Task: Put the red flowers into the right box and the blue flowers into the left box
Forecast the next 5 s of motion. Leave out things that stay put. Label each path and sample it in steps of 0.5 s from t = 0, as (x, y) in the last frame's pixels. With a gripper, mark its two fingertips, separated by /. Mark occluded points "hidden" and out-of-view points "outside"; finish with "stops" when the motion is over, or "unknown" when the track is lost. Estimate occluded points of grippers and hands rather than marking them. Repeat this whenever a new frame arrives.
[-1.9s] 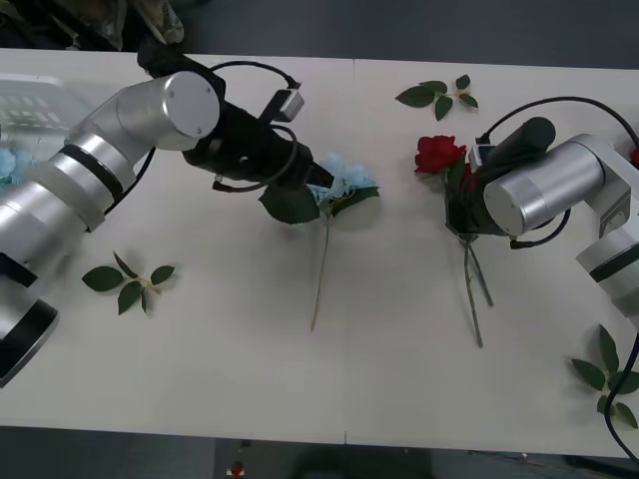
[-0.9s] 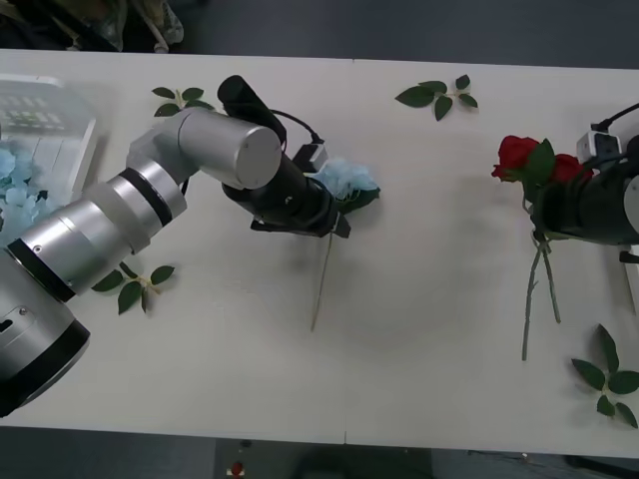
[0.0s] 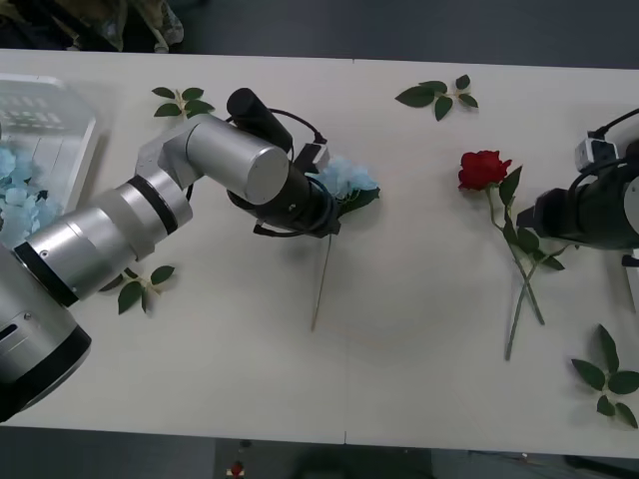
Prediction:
blue flower: (324, 220) (324, 219) (324, 218) (324, 217) (322, 216) (320, 214) (318, 214) (318, 214) (318, 214) (317, 211) (272, 177)
robot's left gripper: (336, 227)/(305, 220) (332, 231)/(306, 223) (320, 232)/(313, 230) (315, 230)/(315, 230) (291, 208)/(291, 208) (282, 202)/(262, 192) (321, 229)/(279, 206) (321, 258)/(282, 229) (318, 264)/(292, 241) (302, 247)/(301, 247) (262, 221)/(262, 220)
robot's right gripper: (524, 221)/(576, 231) (527, 234)/(578, 245) (532, 239)/(580, 255) (535, 241)/(581, 260) (525, 251)/(565, 267) (546, 254)/(547, 254) (540, 238)/(540, 238) (564, 182)/(564, 182) outside outside outside

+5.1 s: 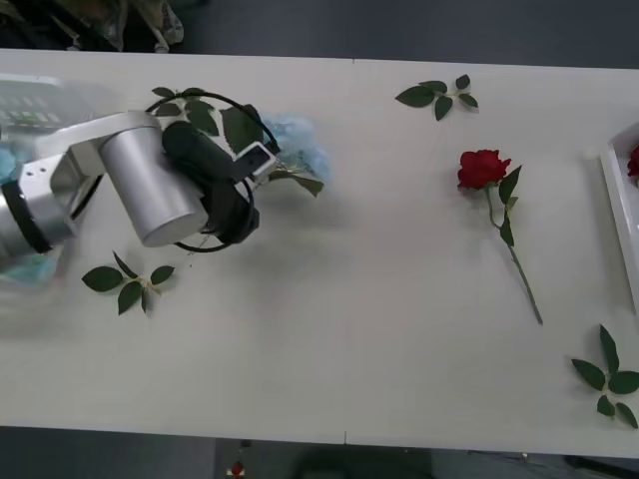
blue flower: (261, 169) (153, 161) (45, 153) (3, 173) (3, 178) (3, 178) (3, 178) (3, 178) (3, 178) hidden hidden
robot's left gripper: (239, 212)/(239, 212) (103, 151)/(103, 150) outside outside outside outside outside (82, 180)/(38, 157) (173, 124)/(130, 107) (228, 125)/(183, 99) (292, 200)/(253, 163)
robot's right gripper: outside outside outside (628, 166)/outside (548, 181)/(595, 184) (473, 198)/(518, 193) (454, 198)/(498, 189) (472, 193)/(519, 184) (474, 213)/(518, 202) (452, 204)/(495, 194) (470, 197)/(474, 196)

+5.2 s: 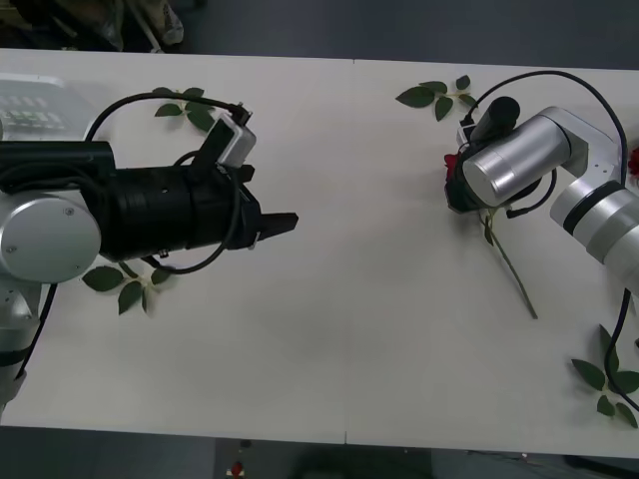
red rose: (486, 222) (495, 214) (551, 170) (637, 125) hidden hidden hidden hidden hidden hidden hidden
robot's left gripper: (292, 217)/(254, 175) (286, 234)/(249, 193) stops
robot's right gripper: (471, 197)/(472, 196) (474, 194)/(475, 194) (544, 151)/(545, 150) outside outside outside outside outside outside (582, 196)/(627, 176) (492, 215)/(530, 191)

